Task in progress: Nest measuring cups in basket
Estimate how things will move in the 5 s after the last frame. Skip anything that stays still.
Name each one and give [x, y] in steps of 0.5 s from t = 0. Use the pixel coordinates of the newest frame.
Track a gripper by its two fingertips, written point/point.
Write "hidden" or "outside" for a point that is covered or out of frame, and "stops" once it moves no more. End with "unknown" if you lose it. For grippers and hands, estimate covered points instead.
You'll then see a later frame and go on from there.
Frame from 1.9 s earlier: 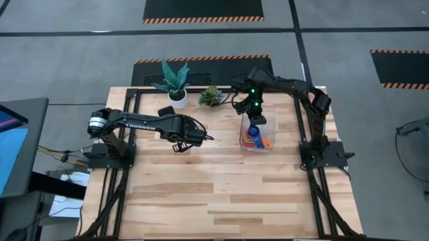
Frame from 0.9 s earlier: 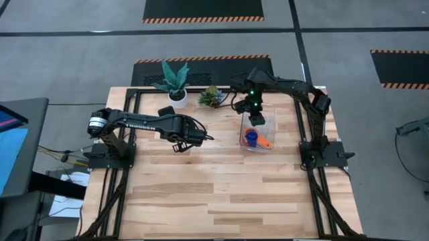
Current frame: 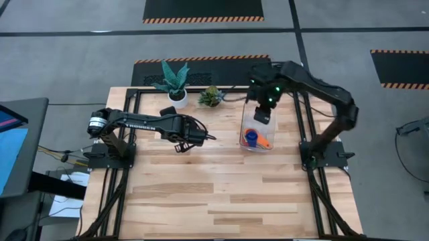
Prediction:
robot's right gripper: [257, 119]/[259, 113] [256, 130]/[259, 126] [251, 140]/[251, 140] [253, 136]/[253, 136] [253, 133]/[253, 133] [253, 131]/[253, 131] [249, 136]/[249, 136] [249, 135]/[249, 135] [251, 131]/[251, 131] [251, 132]/[251, 132] [252, 126]/[253, 126]

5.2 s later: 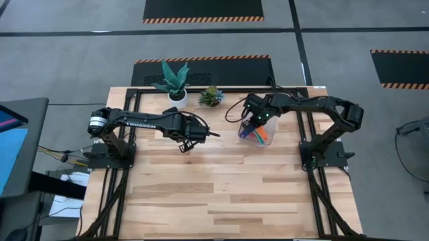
robot's right gripper: [254, 124]/[254, 124] [258, 120]/[258, 119] [252, 118]/[252, 118] [247, 119]/[248, 118] [246, 119]/[247, 118] [246, 121]/[247, 120] [246, 125]/[246, 124] [251, 129]/[252, 128] [248, 124]/[248, 123] [245, 129]/[245, 128] [250, 130]/[251, 129]

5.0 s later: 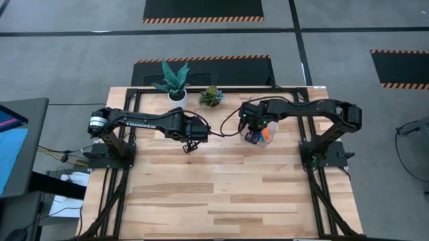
clear plastic basket: [260, 122] [260, 122] [260, 122] [260, 122] [260, 122] [256, 126] [248, 133] [241, 141] [241, 141] [242, 141] [246, 139]
dark blue measuring cup: [257, 127] [259, 126] [260, 125] [260, 125] [260, 125] [255, 130] [246, 138] [237, 146] [235, 147] [236, 147] [239, 145]
orange measuring cup: [261, 127] [261, 127] [261, 127] [261, 127] [261, 127] [255, 132] [247, 140] [238, 148] [237, 149] [238, 149] [241, 147]
teal measuring cup: [257, 129] [257, 128] [257, 127] [257, 127] [257, 127] [252, 132] [244, 139] [235, 147] [234, 147] [235, 147] [238, 145]
robot's left gripper: [185, 126]/[187, 131] [185, 126]/[187, 131] [186, 126]/[188, 131] [188, 126]/[190, 131] [188, 125]/[189, 130] [190, 124]/[192, 128] [190, 124]/[192, 129] [190, 124]/[192, 129] [201, 149]/[202, 154] [211, 157]/[212, 161] [214, 133]/[216, 138]
robot's right gripper: [250, 130]/[251, 129] [250, 130]/[251, 129] [255, 123]/[256, 122] [279, 104]/[279, 103] [279, 93]/[279, 93] [274, 97]/[275, 97] [280, 112]/[281, 112] [272, 136]/[273, 135] [278, 126]/[279, 125] [283, 119]/[284, 119] [287, 117]/[288, 117]

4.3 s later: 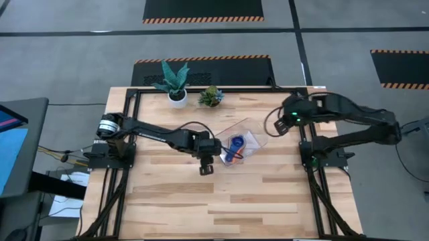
clear plastic basket: [241, 141] [244, 140] [248, 139] [250, 138] [254, 136] [263, 130] stops
dark blue measuring cup: [235, 147] [237, 146] [240, 144] [242, 143] [245, 141] [253, 133] stops
orange measuring cup: [237, 149] [240, 148] [243, 146] [245, 145] [247, 143] [256, 135] stops
teal measuring cup: [234, 147] [237, 146] [240, 144] [242, 143] [245, 141] [253, 133] stops
robot's left gripper: [211, 153]/[211, 158] [213, 144]/[214, 148] [221, 120]/[223, 124] [220, 149]/[221, 154] [226, 145]/[227, 149] [232, 124]/[234, 128] [221, 145]/[223, 149] [202, 154]/[205, 158] [192, 152]/[195, 156] stops
robot's right gripper: [280, 121]/[281, 120] [287, 117]/[287, 117] [287, 116]/[288, 115] [288, 114]/[289, 113] [288, 114]/[288, 113] [288, 114]/[288, 113] [277, 122]/[278, 121] [255, 127]/[255, 127] [244, 130]/[244, 130] [244, 127]/[244, 127] [245, 132]/[245, 132]

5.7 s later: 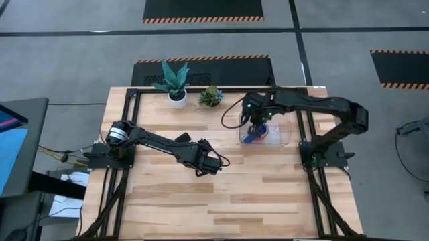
robot's left gripper: [193, 149]/[195, 154] [179, 155]/[180, 160] [178, 122]/[181, 126] [182, 128]/[182, 131] [176, 127]/[178, 130] [176, 137]/[178, 141] [177, 146]/[178, 150] [175, 151]/[175, 155] [173, 141]/[173, 145] [166, 129]/[167, 133] [167, 129]/[167, 134]
robot's right gripper: [249, 123]/[249, 122] [264, 123]/[265, 122] [266, 130]/[265, 129] [268, 130]/[268, 129] [264, 133]/[264, 132] [262, 138]/[262, 137] [263, 142]/[263, 141] [264, 143]/[264, 142] [265, 137]/[265, 136] [267, 132]/[267, 131] [267, 132]/[267, 131]

